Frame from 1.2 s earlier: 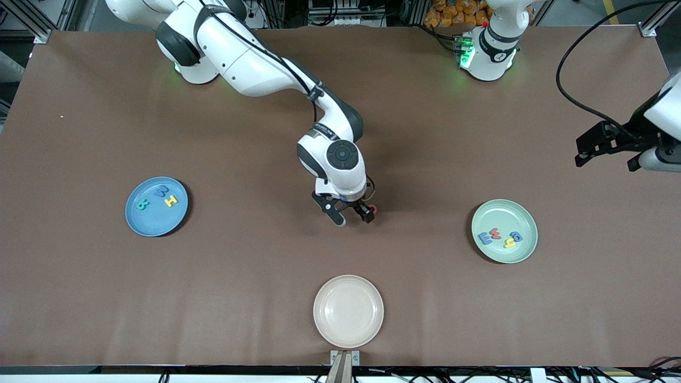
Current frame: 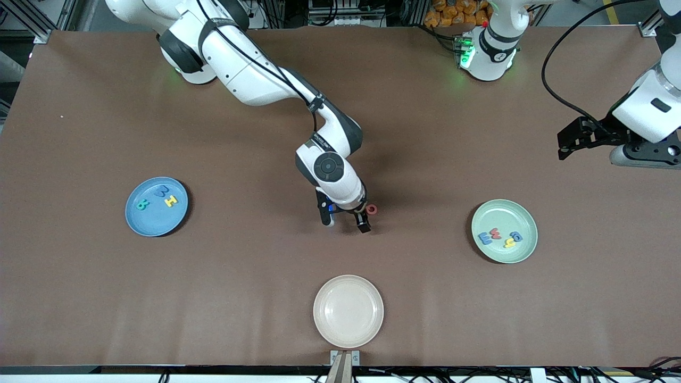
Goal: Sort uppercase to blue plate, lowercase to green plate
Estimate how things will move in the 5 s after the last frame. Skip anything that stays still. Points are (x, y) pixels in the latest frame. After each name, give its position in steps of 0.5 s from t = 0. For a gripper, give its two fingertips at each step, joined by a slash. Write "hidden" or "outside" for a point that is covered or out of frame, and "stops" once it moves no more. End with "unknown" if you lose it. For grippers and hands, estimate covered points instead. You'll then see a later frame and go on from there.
robot's left gripper: (562, 157)/(609, 160) (562, 156)/(609, 156) (564, 156)/(610, 155) (575, 158)/(621, 156) stops
robot's right gripper: (361, 202)/(367, 226) (366, 198)/(371, 221) (369, 199)/(374, 216) (371, 200)/(374, 214) (371, 201)/(374, 213) (372, 201)/(375, 213) (371, 201)/(374, 213) (371, 202)/(374, 212) (368, 201)/(371, 211) (353, 202)/(357, 212) (324, 203)/(332, 211)

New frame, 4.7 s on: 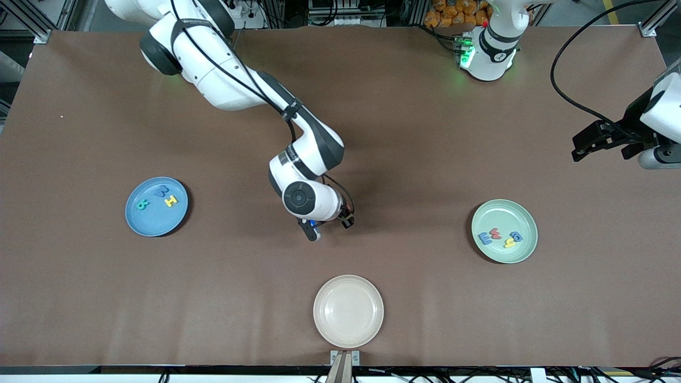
robot's right gripper: (343, 203)/(348, 212) (309, 205)/(318, 212) (255, 213)/(266, 215) (204, 211)/(215, 210) (161, 200)/(172, 197) (140, 196)/(150, 192) (135, 199)/(146, 194) (125, 203)/(150, 193) (103, 199)/(133, 190) (74, 185)/(112, 178) (49, 161)/(94, 157)

